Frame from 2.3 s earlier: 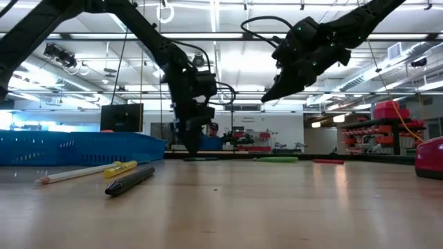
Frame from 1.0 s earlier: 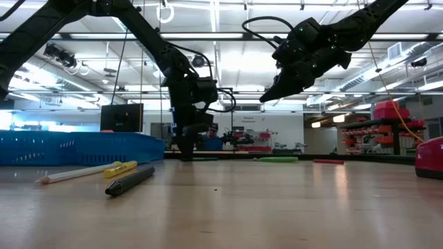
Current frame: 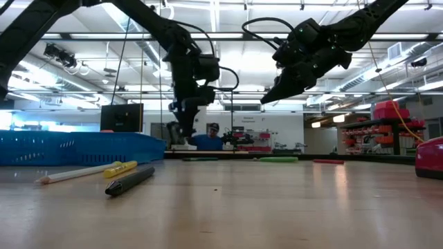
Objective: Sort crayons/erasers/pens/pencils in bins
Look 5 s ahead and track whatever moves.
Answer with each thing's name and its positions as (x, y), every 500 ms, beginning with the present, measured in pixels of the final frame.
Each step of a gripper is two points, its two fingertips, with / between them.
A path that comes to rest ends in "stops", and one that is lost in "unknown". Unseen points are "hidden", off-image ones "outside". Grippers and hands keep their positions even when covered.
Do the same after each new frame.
dark green crayon: (200, 159) (200, 159) (200, 159) (200, 159) (201, 159) (203, 159) (203, 159) (203, 159) (203, 159) (206, 159) (211, 159)
robot's left gripper: (188, 135)/(188, 135) (177, 149)/(179, 149) (186, 153)/(188, 153) (186, 161)/(187, 162) (187, 161)/(187, 161) (188, 153)/(189, 153) (184, 144)/(184, 144) (177, 142)/(177, 142) (198, 141)/(200, 143) (195, 156)/(197, 158) (192, 156)/(192, 158)

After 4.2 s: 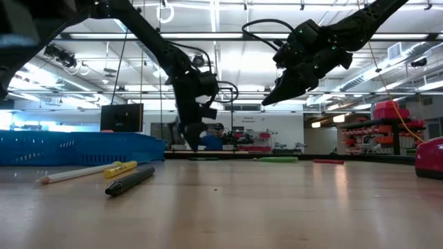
dark green crayon: (203, 159) (208, 159) (213, 159) stops
robot's left gripper: (194, 149)/(195, 151) (196, 157)/(197, 159) (196, 154)/(196, 154) (216, 146)/(216, 146) (220, 137)/(221, 137) (210, 149)/(211, 149) (209, 157)/(211, 157) (198, 158)/(198, 158) (168, 148)/(166, 147) (130, 154)/(125, 153) (133, 145)/(128, 145)

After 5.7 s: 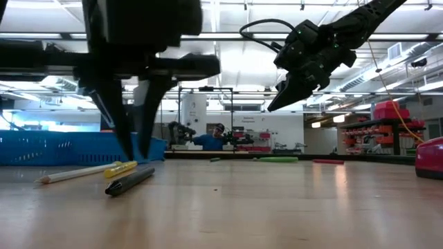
black pen: (129, 181) (130, 181) (130, 182) (141, 182) (148, 163) (153, 129) (146, 103) (134, 92) (125, 121) (127, 125) hidden
robot's left gripper: (143, 156)/(132, 158) (158, 156)/(128, 162) (147, 179)/(125, 183) (140, 182)/(130, 184) (165, 152)/(157, 154) (151, 119)/(145, 120) (127, 96)/(123, 96) (123, 95)/(123, 96) (119, 123)/(121, 124) (118, 125)/(120, 126) (116, 129)/(119, 131)

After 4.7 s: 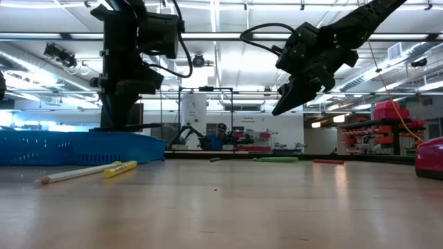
yellow pen: (120, 169) (120, 169) (120, 169) (120, 169) (120, 169) (120, 169) (121, 169) (132, 165) (145, 157) (163, 127) (169, 94)
robot's left gripper: (117, 129)/(119, 130) (112, 129)/(116, 131) (143, 108)/(138, 109) (142, 128)/(129, 131) (138, 149)/(127, 151) (132, 153)/(119, 155) (132, 169)/(118, 171) (131, 175)/(119, 176) (148, 161)/(140, 162) (171, 132)/(164, 134) (172, 87)/(169, 88)
robot's right gripper: (275, 112)/(273, 113) (275, 112)/(273, 113) (275, 112)/(272, 113) (275, 112)/(272, 113) (282, 125)/(279, 126) (281, 122)/(277, 123) stops

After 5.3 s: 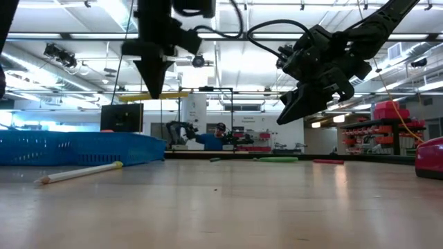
yellow pen: (154, 96) (134, 112) hidden hidden hidden hidden hidden hidden hidden hidden hidden
white pencil with yellow eraser: (79, 173) (79, 173) (79, 173) (79, 173) (79, 173) (79, 173) (79, 173) (85, 173) (91, 170) (85, 158) (107, 162)
robot's left gripper: (156, 97)/(154, 98) (132, 111)/(134, 112) (126, 122)/(129, 123) (141, 104)/(144, 103) (141, 105)/(126, 107) (115, 155)/(108, 156) (103, 161)/(93, 161) (105, 174)/(95, 174) (106, 166)/(100, 166) (85, 164)/(80, 164) (99, 97)/(97, 98)

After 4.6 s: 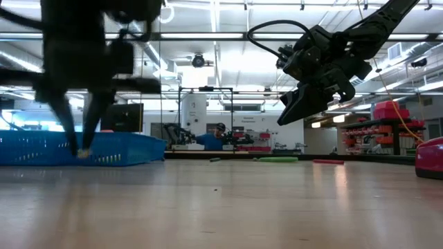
white pencil with yellow eraser: (83, 154) (113, 164) (132, 169) (132, 169) (132, 169) (132, 169) (132, 169) (132, 169) (133, 169) (132, 169) (103, 171)
robot's left gripper: (84, 154)/(78, 155) (100, 90)/(98, 90) (109, 66)/(108, 67) (122, 110)/(115, 110) (137, 150)/(121, 153) (131, 155)/(119, 156) (126, 162)/(116, 164) (129, 167)/(120, 169) (136, 168)/(128, 170) (131, 168)/(130, 168) (135, 152)/(133, 152)

